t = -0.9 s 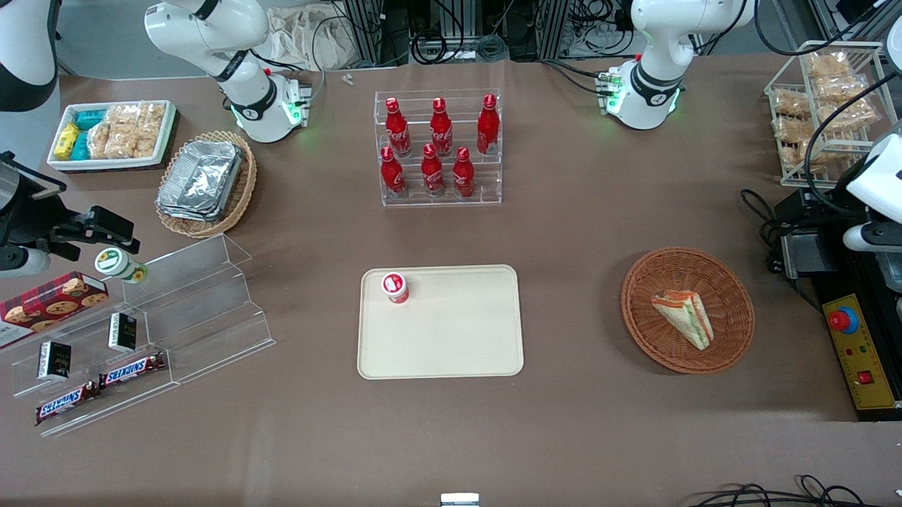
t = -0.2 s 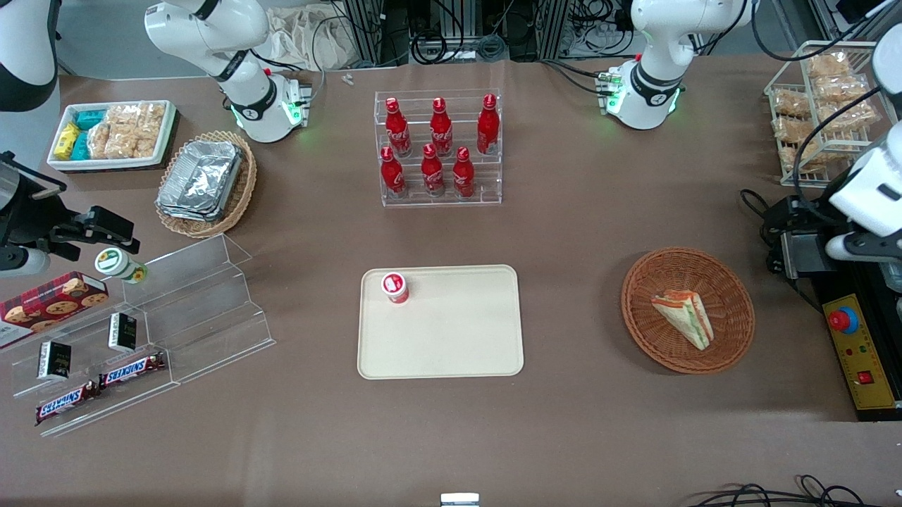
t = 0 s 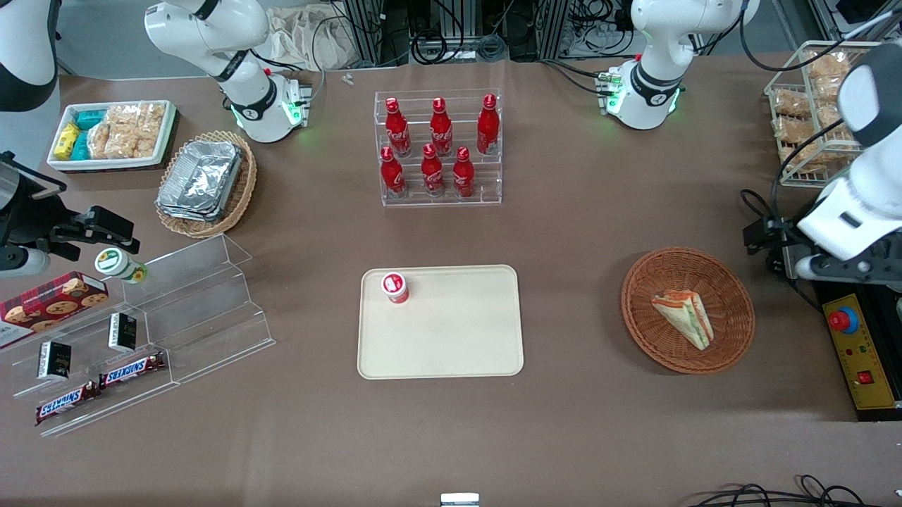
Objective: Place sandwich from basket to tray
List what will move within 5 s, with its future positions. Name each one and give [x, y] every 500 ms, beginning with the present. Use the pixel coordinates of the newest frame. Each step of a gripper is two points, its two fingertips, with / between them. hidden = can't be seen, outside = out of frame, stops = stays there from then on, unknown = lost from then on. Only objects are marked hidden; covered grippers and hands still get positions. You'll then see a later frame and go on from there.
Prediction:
wrapped triangular sandwich: [685, 315] [685, 315] [685, 315] [685, 315] [685, 315] [688, 311] [706, 292] [709, 268] [671, 255] [582, 270] [513, 300]
gripper: [747, 251]/[804, 254] [694, 284]/[741, 281] [676, 303]/[718, 292] [670, 313]/[706, 298] [668, 316]/[703, 300] [677, 317]/[702, 304] [696, 300]/[704, 296] [722, 263]/[729, 259] [676, 252]/[684, 251] [576, 250]/[584, 251] [503, 290]/[510, 291]

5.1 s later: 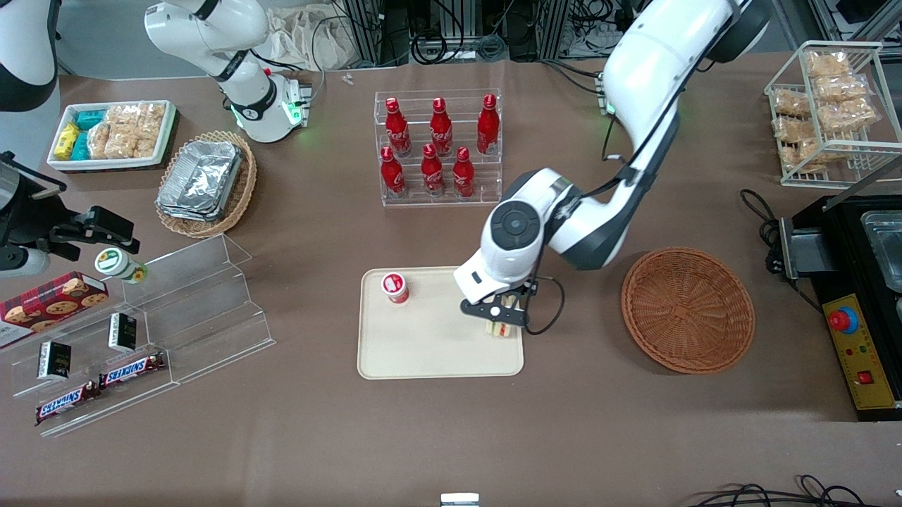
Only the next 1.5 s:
gripper: [497, 294]/[503, 296] [494, 303]/[501, 304] [481, 302]/[515, 307] [549, 284]/[595, 289]

